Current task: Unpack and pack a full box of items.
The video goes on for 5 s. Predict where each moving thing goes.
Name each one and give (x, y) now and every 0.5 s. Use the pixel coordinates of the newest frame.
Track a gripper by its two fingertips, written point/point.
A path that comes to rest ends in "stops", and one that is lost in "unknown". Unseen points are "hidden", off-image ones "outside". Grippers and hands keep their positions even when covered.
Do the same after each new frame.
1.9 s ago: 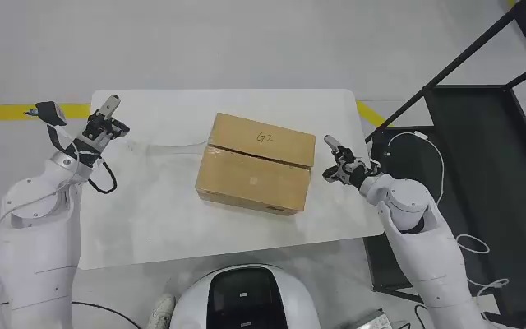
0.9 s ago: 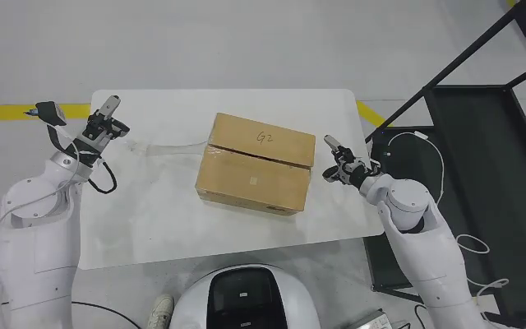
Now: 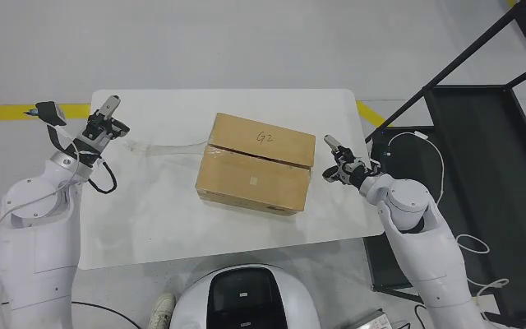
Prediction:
robot's left gripper: (124, 118)/(116, 97) (160, 119)/(163, 114) (175, 122)/(176, 121) (182, 122)/(190, 128) (191, 122)/(198, 126) (188, 120)/(191, 120) (188, 121)/(189, 122) (188, 123)/(188, 123) (190, 124)/(190, 125) (202, 134)/(198, 128) (216, 134)/(208, 121)
robot's right gripper: (327, 133)/(326, 169) (321, 155)/(326, 181) (319, 158)/(322, 180) (314, 158)/(316, 178) (305, 166)/(305, 182) (318, 171)/(304, 187) (290, 222)/(283, 233) (265, 230)/(273, 231) (271, 219)/(285, 222) (293, 209)/(296, 219) (324, 190)/(310, 209)

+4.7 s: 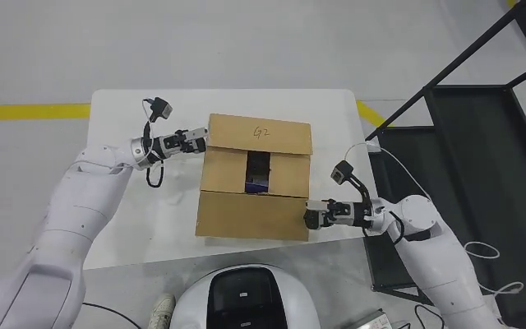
robot's left gripper: (208, 140)/(204, 131) (218, 120)/(205, 101) (222, 104)/(209, 82) (225, 102)/(215, 79) (221, 81)/(219, 51) (220, 83)/(228, 57) (224, 86)/(234, 59) (215, 96)/(234, 71) (213, 101)/(236, 78) (210, 109)/(232, 86) (202, 86)/(209, 54)
robot's right gripper: (309, 203)/(303, 217) (333, 180)/(315, 202) (341, 171)/(319, 193) (341, 171)/(319, 194) (341, 171)/(319, 193) (341, 171)/(319, 194) (339, 169)/(317, 192) (343, 165)/(322, 190) (346, 162)/(323, 188) (345, 162)/(321, 188) (326, 164)/(308, 189)

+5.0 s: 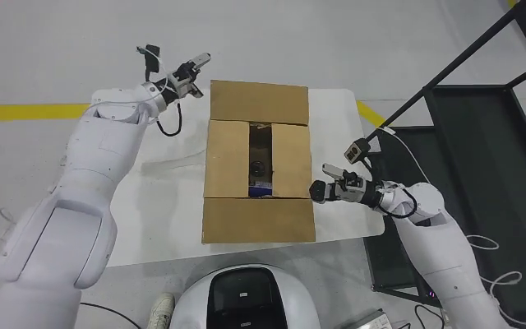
robot's left gripper: (202, 86)/(209, 54) (190, 102)/(189, 74) (189, 114)/(185, 89) (193, 120)/(198, 104) (185, 113)/(180, 92) (161, 77)/(134, 57) (180, 106)/(165, 80) (184, 123)/(186, 99) (197, 132)/(204, 108) (201, 115)/(202, 94) (233, 116)/(242, 97)
robot's right gripper: (326, 164)/(308, 189) (264, 169)/(272, 187) (242, 164)/(262, 176) (240, 167)/(262, 180) (224, 162)/(241, 178) (190, 161)/(202, 176) (158, 179)/(184, 185) (205, 166)/(222, 172) (252, 163)/(261, 174) (264, 160)/(270, 172) (283, 159)/(286, 173)

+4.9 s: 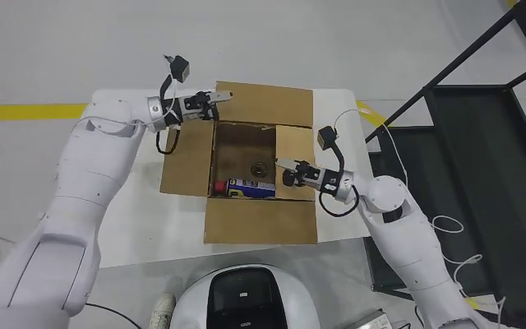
cardboard box: (262, 163) (262, 163) (262, 163) (262, 163) (262, 163) (263, 163) (264, 162) (263, 162) (257, 161) (250, 160) (250, 160)
blue spray can with red cap: (245, 188) (245, 188) (245, 188) (245, 188) (245, 188) (246, 188) (247, 188) (246, 187) (242, 187) (234, 187) (234, 187)
round metal bearing: (260, 169) (260, 169) (260, 169) (260, 169) (260, 169) (261, 169) (261, 168) (260, 168) (258, 167) (247, 165) (251, 166)
metal cylinder sleeve: hidden hidden hidden hidden hidden (291, 179) (291, 178) (291, 177) (287, 176) (270, 174) (270, 174)
robot's left gripper: (223, 111)/(230, 94) (251, 132)/(266, 115) (261, 134)/(276, 113) (272, 151)/(296, 139) (287, 140)/(310, 129) (301, 136)/(316, 121) (271, 97)/(274, 79) (244, 107)/(240, 91) (217, 113)/(203, 98) (198, 118)/(173, 103) (192, 125)/(169, 110)
robot's right gripper: (278, 159)/(282, 173) (294, 154)/(294, 172) (286, 162)/(286, 178) (270, 183)/(277, 198) (259, 201)/(267, 214) (278, 181)/(285, 194) (330, 156)/(328, 176) (334, 143)/(334, 169) (310, 134)/(313, 162) (290, 125)/(298, 148) (242, 149)/(276, 154)

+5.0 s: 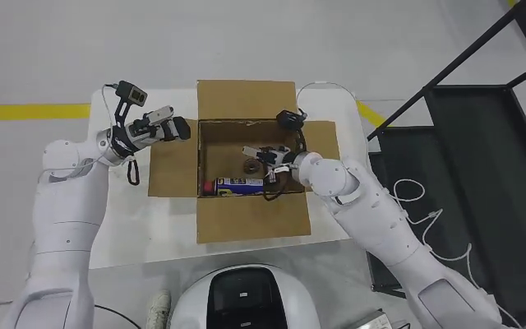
robot's left gripper: (192, 125)/(169, 110) (192, 125)/(169, 109) (192, 125)/(169, 109) (192, 125)/(169, 109) (192, 125)/(169, 109) (192, 125)/(169, 109) (192, 125)/(169, 109) (192, 125)/(169, 109) (163, 112)/(139, 94) stops
robot's right gripper: (242, 149)/(276, 154) (241, 150)/(276, 154) (241, 150)/(276, 154) (241, 150)/(276, 154) (241, 150)/(276, 154) (241, 150)/(276, 154) (241, 158)/(278, 155) (241, 166)/(280, 159) (243, 167)/(281, 160) (245, 169)/(283, 162) (253, 169)/(278, 165)

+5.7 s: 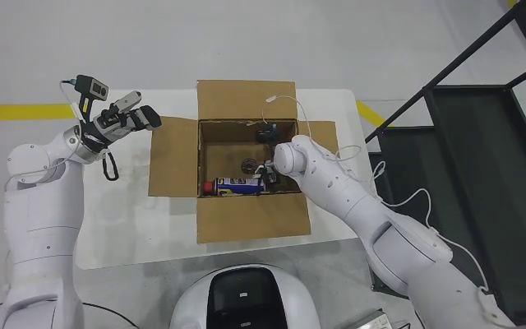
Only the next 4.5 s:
metal cylinder sleeve: (270, 174) (265, 169) (278, 158) (291, 148) (304, 137) (336, 141) (367, 144) (363, 155) (359, 164) (354, 168)
robot's right gripper: (259, 171)/(273, 168) (251, 163)/(265, 160) (264, 145)/(278, 143) (291, 131)/(301, 130) (297, 126)/(307, 125) (345, 133)/(356, 130) (355, 140)/(367, 137) (353, 149)/(366, 145) (347, 159)/(360, 156) (344, 165)/(356, 163)

